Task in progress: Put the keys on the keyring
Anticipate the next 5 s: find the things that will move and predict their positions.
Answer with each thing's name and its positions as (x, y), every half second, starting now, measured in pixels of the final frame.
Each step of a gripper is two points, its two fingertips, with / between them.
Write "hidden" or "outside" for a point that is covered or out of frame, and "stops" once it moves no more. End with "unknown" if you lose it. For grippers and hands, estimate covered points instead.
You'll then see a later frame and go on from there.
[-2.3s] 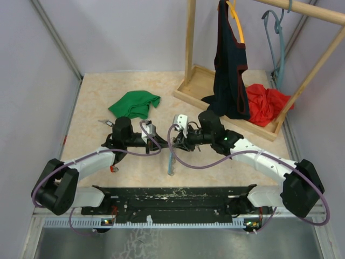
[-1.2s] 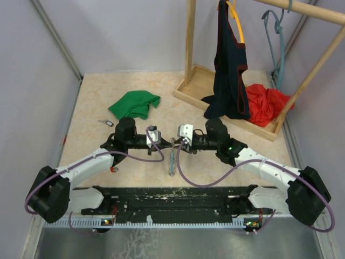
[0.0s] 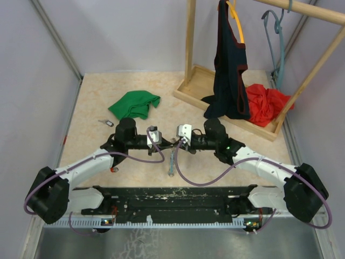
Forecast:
large keyring with blue handle: (172, 158) (173, 157) (173, 156) (173, 156) (173, 155) (173, 154) (172, 153) (171, 152) stops
key with yellow tag: (198, 147) (198, 147) (198, 147) (198, 147) (198, 147) (198, 147) (198, 147) (198, 147) (198, 147) (198, 146) (194, 140)
robot's left gripper: (173, 145)/(173, 146) (172, 144)/(173, 145) (172, 143)/(173, 145) (173, 145)/(173, 145) (172, 144)/(172, 144) (170, 143)/(170, 143) (168, 140)/(168, 140) (168, 139)/(168, 139) stops
robot's right gripper: (173, 145)/(173, 145) (173, 144)/(173, 144) (173, 144)/(173, 144) (173, 144)/(173, 144) (177, 142)/(179, 137) (190, 136)/(196, 132) (193, 140)/(198, 138) (191, 143)/(195, 141) (194, 143)/(196, 141) (195, 142)/(195, 141) (191, 136)/(191, 136)

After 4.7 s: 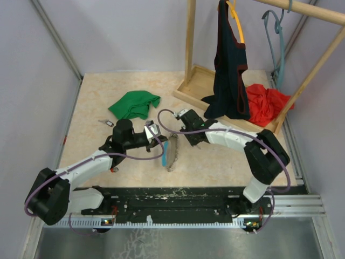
large keyring with blue handle: (170, 152) (171, 147) (170, 143) (172, 144) stops
key with yellow tag: (198, 146) (190, 136) hidden hidden (188, 131) (197, 143) stops
robot's left gripper: (168, 139)/(168, 139) (165, 134)/(165, 134) (165, 131)/(165, 131) (169, 133)/(169, 133) stops
robot's right gripper: (193, 141)/(193, 141) (189, 132)/(189, 132) (183, 134)/(183, 133) (184, 121)/(184, 120) (188, 129)/(188, 129) (198, 140)/(198, 140) (197, 138)/(198, 138) (196, 135)/(199, 134) (194, 140)/(197, 138) stops

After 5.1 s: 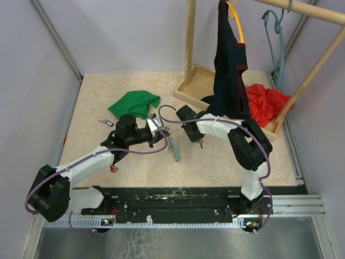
large keyring with blue handle: (172, 145) (172, 145) (172, 145) (172, 145) (174, 147) (175, 148) (175, 149) stops
key with yellow tag: (198, 142) (198, 141) (190, 133) (184, 130) (181, 136) (180, 141) stops
robot's left gripper: (169, 134)/(169, 134) (169, 135)/(169, 135) (170, 135)/(170, 135) (171, 136)/(171, 136) (173, 138)/(173, 138) (174, 140)/(174, 140) stops
robot's right gripper: (196, 140)/(198, 140) (196, 137)/(197, 136) (189, 130)/(189, 129) (185, 125)/(185, 125) (181, 133)/(181, 132) (179, 139)/(179, 138) stops

